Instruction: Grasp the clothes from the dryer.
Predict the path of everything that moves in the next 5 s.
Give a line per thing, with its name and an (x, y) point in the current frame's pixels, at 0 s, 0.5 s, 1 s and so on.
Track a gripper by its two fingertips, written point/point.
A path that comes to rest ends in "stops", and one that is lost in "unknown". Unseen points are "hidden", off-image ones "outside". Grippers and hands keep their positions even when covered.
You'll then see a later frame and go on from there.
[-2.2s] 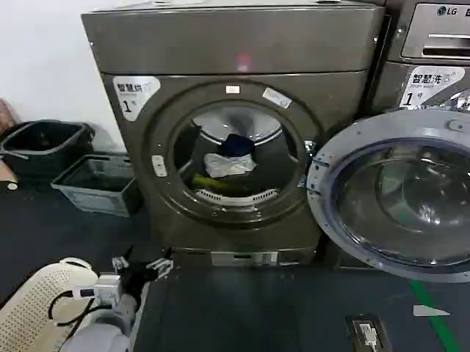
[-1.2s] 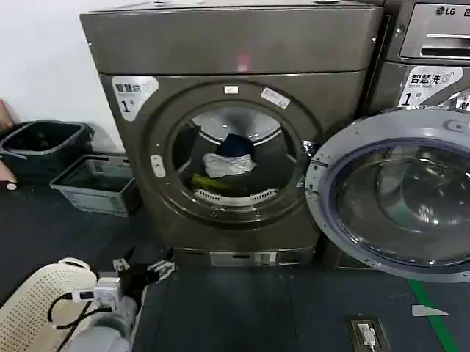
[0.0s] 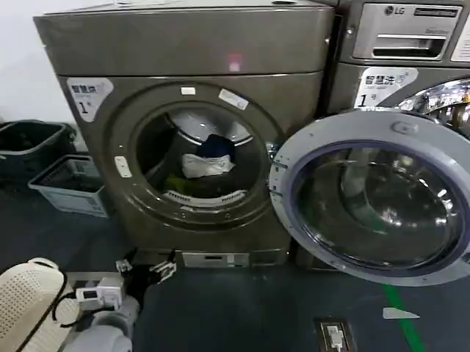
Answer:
yellow-green cloth: (190, 187) (184, 186) (183, 188) (180, 195) (178, 205) (176, 214) (173, 225) (169, 237) (168, 250) stops
left gripper: (137, 248)/(174, 249) (137, 248)/(174, 249) (136, 247)/(173, 249) (136, 247)/(173, 248) (136, 247)/(173, 248) (136, 248)/(173, 249) (137, 247)/(174, 249) (137, 248)/(173, 249) (137, 247)/(174, 249) (139, 243)/(168, 248) (140, 239)/(161, 248)

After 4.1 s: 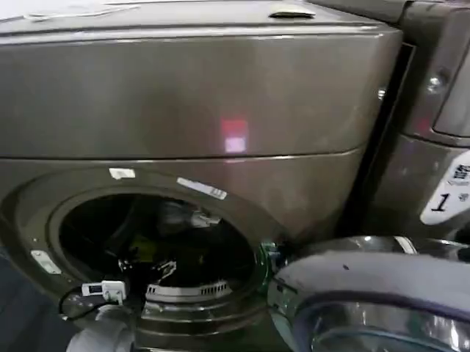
yellow-green cloth: (167, 253) (167, 253) (167, 253) (167, 253) (167, 253) (167, 253) (167, 253) (171, 249) (180, 241) (189, 232) (190, 228)
left gripper: (137, 247)/(174, 249) (139, 242)/(167, 248) (141, 238)/(160, 248) (142, 233)/(153, 247) (149, 236)/(157, 251) (152, 240)/(159, 252) (153, 243)/(159, 251) (158, 240)/(162, 245) (167, 227)/(171, 231) (176, 214)/(181, 217) (176, 205)/(180, 207)

